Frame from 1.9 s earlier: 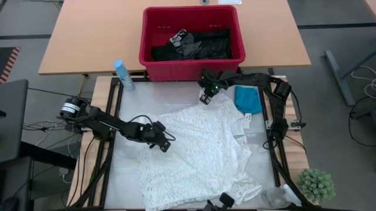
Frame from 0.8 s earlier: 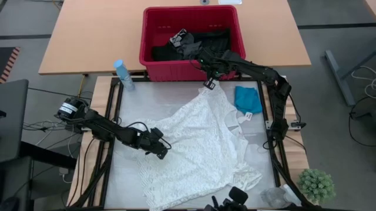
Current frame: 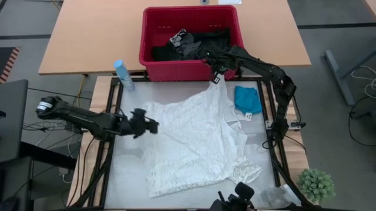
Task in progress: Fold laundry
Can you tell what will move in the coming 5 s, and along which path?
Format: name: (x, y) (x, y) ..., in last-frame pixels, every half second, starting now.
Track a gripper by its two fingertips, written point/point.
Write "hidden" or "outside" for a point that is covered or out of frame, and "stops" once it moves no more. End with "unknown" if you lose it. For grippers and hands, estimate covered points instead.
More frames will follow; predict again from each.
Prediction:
robot's left gripper: (155, 123)/(159, 123) (150, 107)/(155, 107) (151, 111)/(158, 111) (150, 110)/(158, 109) (156, 113)/(160, 112) (147, 124)/(147, 124) (147, 127)/(147, 128) (136, 122)/(142, 123) (146, 103)/(151, 105) (152, 107)/(156, 110) (152, 111)/(155, 115)

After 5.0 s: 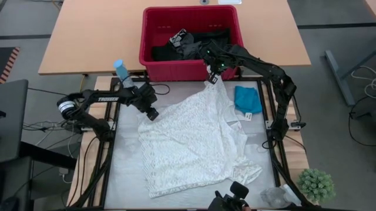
white lace shirt: (194, 144) (194, 144) (192, 127) (190, 110) (188, 94) (177, 109) (165, 123) (154, 138) (186, 131) (204, 117) (204, 108)
robot's left gripper: (152, 111)/(155, 115) (150, 113)/(150, 113) (145, 97)/(145, 97) (139, 77)/(139, 77) (129, 67)/(129, 67) (121, 66)/(121, 66) (102, 80)/(101, 80) (93, 92)/(93, 92) (115, 77)/(115, 77) (150, 69)/(150, 69) (156, 100)/(156, 100)
robot's right gripper: (213, 71)/(213, 71) (216, 71)/(216, 71) (226, 61)/(226, 61) (239, 49)/(240, 48) (244, 41)/(244, 41) (248, 39)/(249, 39) (254, 74)/(254, 73) (247, 137)/(248, 136) (268, 124)/(268, 123) (285, 62)/(285, 62) (283, 91)/(283, 91)

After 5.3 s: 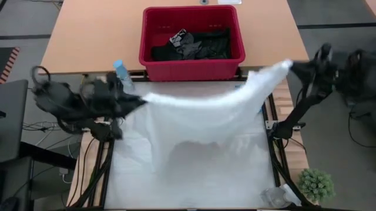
white lace shirt: (206, 115) (204, 123) (202, 131) (200, 141) (197, 161) (194, 182) (191, 169) (188, 156) (185, 148) stops
robot's left gripper: (148, 98)/(148, 98) (157, 82)/(157, 82) (155, 104)/(155, 104) (154, 131)/(154, 131) (143, 167)/(143, 167) (132, 157)/(132, 157) (139, 117)/(139, 117) (138, 111)/(138, 111) (137, 108)/(137, 108) (137, 105)/(141, 106) (150, 131)/(150, 132)
robot's right gripper: (286, 71)/(286, 71) (282, 63)/(282, 63) (261, 110)/(261, 110) (248, 141)/(248, 140) (248, 180)/(248, 180) (255, 152)/(255, 152) (243, 108)/(243, 108) (235, 99)/(235, 99) (231, 99)/(232, 99) (229, 97)/(233, 96) (219, 126)/(220, 124)

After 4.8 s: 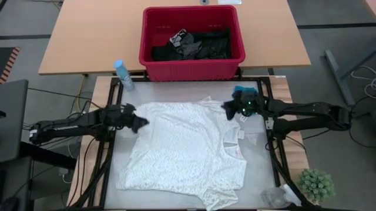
robot's left gripper: (148, 120)/(149, 122) (155, 138)/(155, 138) (156, 144)/(156, 144) (140, 139)/(140, 139) (149, 128)/(149, 128) (158, 116)/(159, 117) (154, 105)/(158, 109) (149, 97)/(153, 101) (152, 104)/(156, 108) (150, 98)/(153, 103) (152, 104)/(154, 107)
robot's right gripper: (220, 107)/(223, 104) (222, 145)/(222, 144) (226, 155)/(226, 154) (235, 160)/(235, 160) (238, 157)/(238, 157) (232, 142)/(233, 141) (222, 109)/(225, 104) (225, 109)/(228, 103) (225, 112)/(227, 106) (224, 111)/(226, 105) (225, 109)/(225, 108)

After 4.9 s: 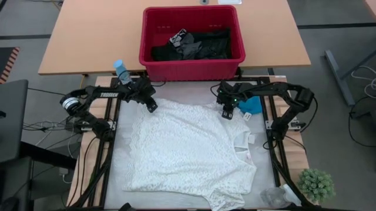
robot's left gripper: (152, 103)/(155, 106) (152, 103)/(152, 103) (150, 103)/(150, 103) (150, 103)/(150, 103) (150, 103)/(150, 103) (148, 101)/(148, 101) (147, 101)/(147, 101) (148, 103)/(148, 103) (146, 117)/(146, 117) (147, 123)/(147, 123) (144, 129)/(144, 129)
robot's right gripper: (225, 110)/(226, 107) (221, 102)/(222, 102) (223, 103)/(223, 102) (222, 98)/(225, 94) (223, 101)/(225, 96) (225, 94)/(225, 94) (224, 94)/(224, 94) (223, 103)/(223, 103) (224, 116)/(224, 116) (224, 125)/(225, 125) (228, 134)/(228, 134)

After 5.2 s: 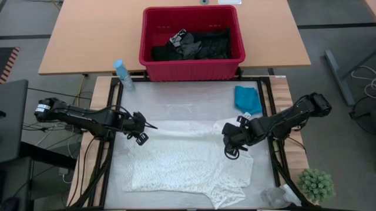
robot's left gripper: (144, 131)/(144, 131) (146, 136)/(148, 139) (146, 134)/(148, 138) (141, 138)/(143, 142) (142, 148)/(142, 149) (135, 141)/(136, 142) (156, 130)/(156, 130) (158, 144)/(158, 144) (157, 145)/(157, 145) (156, 142)/(156, 142) (159, 130)/(159, 130)
robot's right gripper: (229, 136)/(229, 136) (229, 138)/(229, 138) (231, 139)/(232, 139) (232, 140)/(232, 139) (232, 140)/(232, 139) (232, 139)/(232, 139) (232, 139)/(232, 139) (232, 140)/(232, 140) (233, 147)/(234, 143) (230, 140)/(232, 134) (230, 129)/(231, 128)

